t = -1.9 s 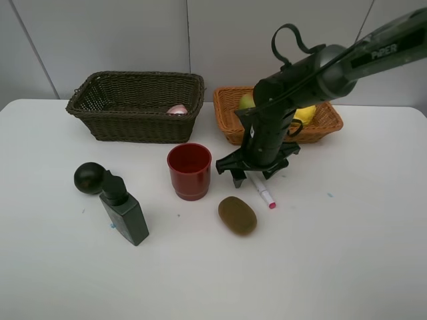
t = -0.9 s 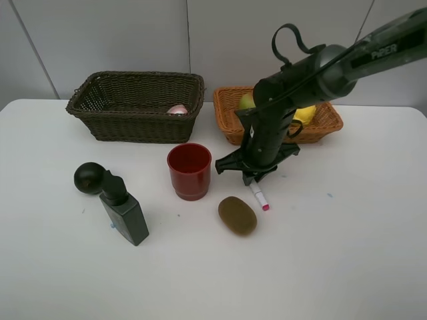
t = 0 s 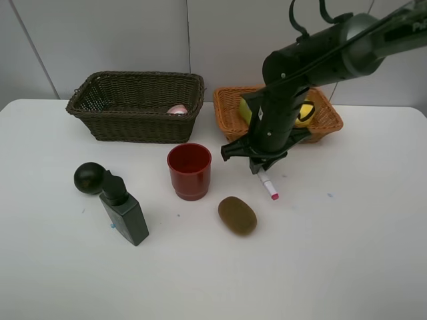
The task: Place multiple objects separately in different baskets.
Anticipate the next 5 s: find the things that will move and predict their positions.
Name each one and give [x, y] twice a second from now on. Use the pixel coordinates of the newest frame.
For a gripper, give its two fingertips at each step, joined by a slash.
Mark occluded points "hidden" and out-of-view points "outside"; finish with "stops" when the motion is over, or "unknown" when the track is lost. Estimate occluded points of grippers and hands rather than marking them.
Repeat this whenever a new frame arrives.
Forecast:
white marker with pink ends: [260, 171] [267, 150] [249, 99] [204, 55] [181, 57] [163, 70] [151, 78] [152, 79] [145, 103] [139, 117] [139, 117]
right gripper: [254, 173]/[266, 170] [261, 153]/[273, 150] [243, 101]/[256, 99] [198, 60]/[211, 56] [176, 64]/[184, 59] [158, 81]/[162, 73] [147, 92]/[149, 83] [149, 93]/[150, 84] [148, 100]/[144, 83] [150, 107]/[141, 84] [158, 99]/[156, 76]

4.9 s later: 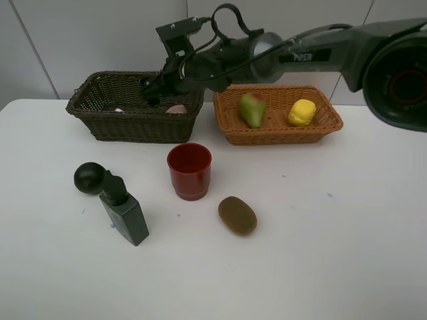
right gripper: [153, 105]/[143, 82] [175, 79]/[196, 59] [198, 53]/[248, 35] [223, 126]/[270, 102] [229, 182]/[273, 156] [221, 222]/[265, 195] [220, 232]/[264, 202] [219, 240]/[262, 209] [219, 244]/[260, 213] [219, 245]/[259, 214] [225, 238]/[252, 217]

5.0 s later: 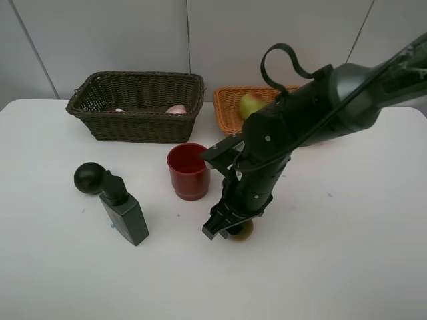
brown kiwi: [236, 221] [236, 219] [247, 178] [257, 137] [273, 83] [285, 54] [284, 78] [281, 92] [283, 98] [279, 109] [280, 113]
right gripper: [226, 237]/[251, 218] [227, 235]/[251, 216] [241, 194]/[262, 175] [255, 153]/[274, 133] [268, 97]/[287, 81] [277, 64]/[296, 53] [277, 85]/[294, 77] [274, 99]/[291, 92] [275, 104]/[293, 98] [272, 105]/[298, 101] [271, 104]/[302, 101]

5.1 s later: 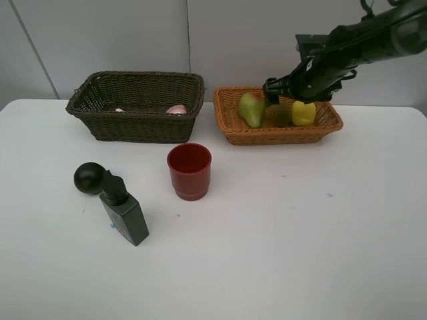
right gripper: [271, 104]/[303, 101] [294, 76]/[335, 67] [308, 59]/[354, 47] outside outside outside outside outside outside outside outside

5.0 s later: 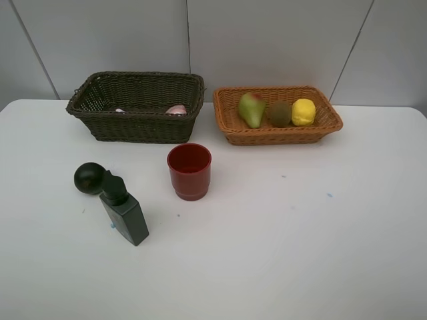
left gripper: outside outside outside outside outside [0, 121]/[41, 128] [19, 138]/[60, 144] [42, 158]/[83, 165] [61, 174]/[102, 180] [67, 176]/[106, 182] [73, 178]/[110, 184]

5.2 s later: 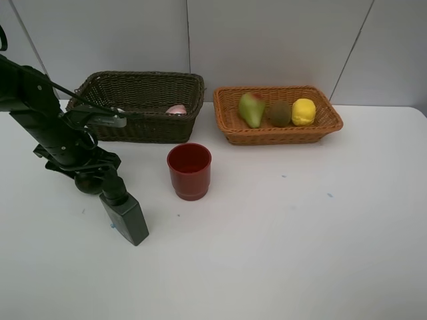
dark round fruit: [90, 178] [91, 179] [89, 156] [85, 112] [81, 68] [153, 46] [205, 47] [237, 66] [241, 79] [244, 92] [237, 120]
left gripper: [75, 179]/[111, 185] [77, 180]/[108, 185] [74, 156]/[106, 161] [69, 112]/[105, 119] [64, 69]/[104, 77] [138, 46]/[171, 55] [192, 48]/[221, 56] [227, 68]/[253, 75] [230, 82]/[256, 88] [234, 95]/[258, 101] [230, 91]/[262, 102]

